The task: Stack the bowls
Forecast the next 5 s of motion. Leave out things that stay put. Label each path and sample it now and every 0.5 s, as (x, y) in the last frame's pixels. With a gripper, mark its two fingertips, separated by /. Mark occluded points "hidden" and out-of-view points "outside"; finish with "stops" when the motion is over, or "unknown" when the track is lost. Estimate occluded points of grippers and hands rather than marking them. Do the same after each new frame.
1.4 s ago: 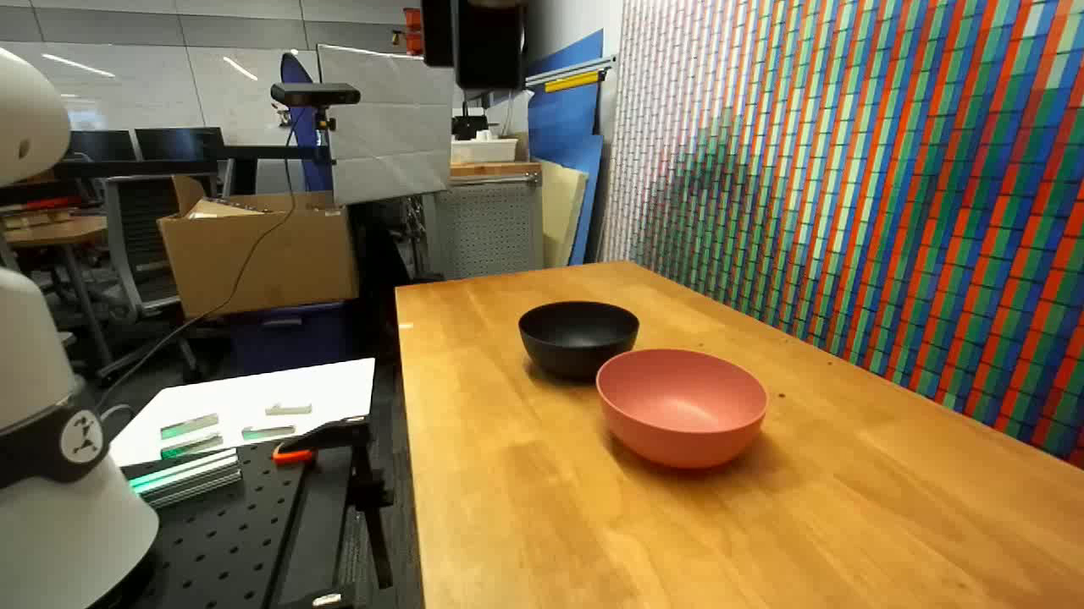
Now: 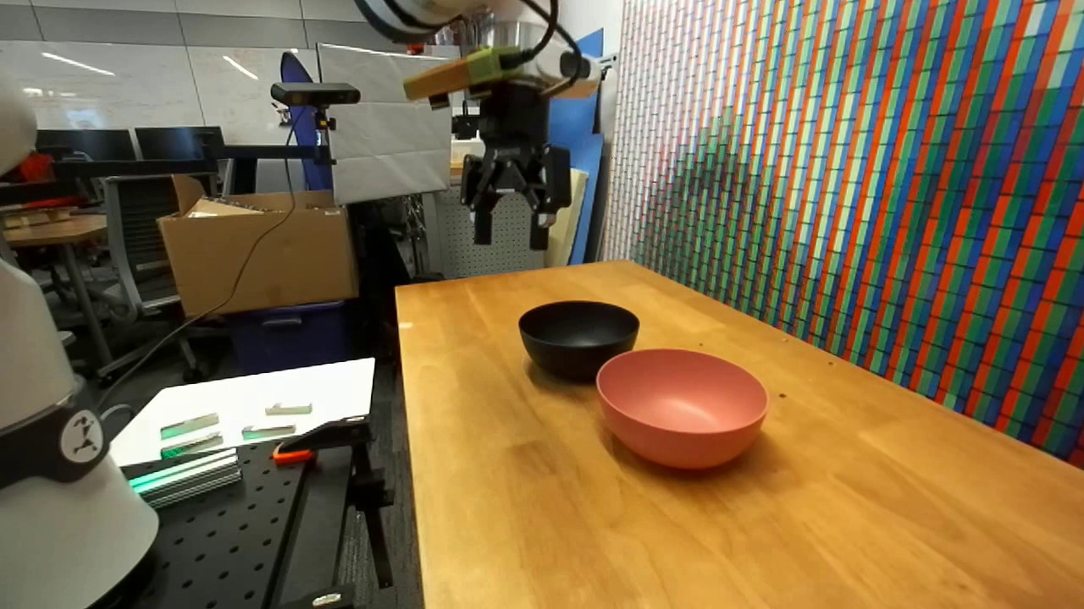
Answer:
black bowl: (579, 340) (579, 340) (580, 340) (581, 340) (593, 336) (629, 309) (685, 276) (702, 327) (686, 367) (683, 381) (687, 389)
gripper: (540, 248)/(487, 244) (529, 296)/(475, 308) (542, 325)/(488, 341) (542, 349)/(509, 357) (542, 353)/(539, 354) (571, 328)/(568, 329) (625, 287)/(621, 288) (636, 335)/(631, 336) (607, 373)/(603, 373) (625, 368)/(621, 369) (642, 374)/(620, 374)

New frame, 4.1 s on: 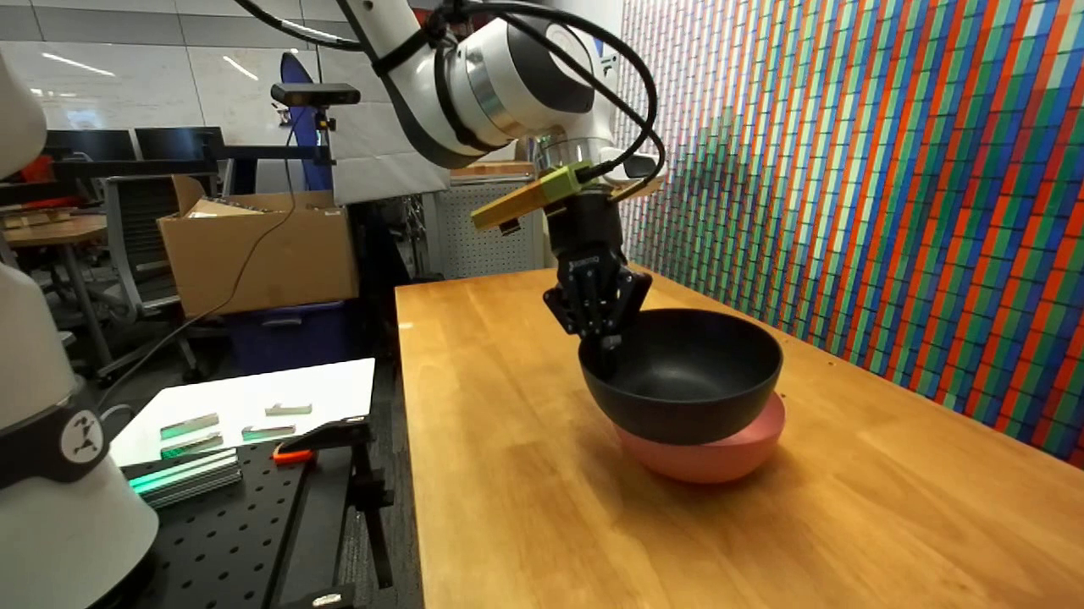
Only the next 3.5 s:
gripper: (609, 373)/(605, 373) (628, 371)/(624, 371) (651, 367)/(619, 369) (680, 325)/(614, 333) (677, 256)/(614, 267) (652, 186)/(585, 198) (743, 117)/(661, 146) (757, 76)/(686, 102)

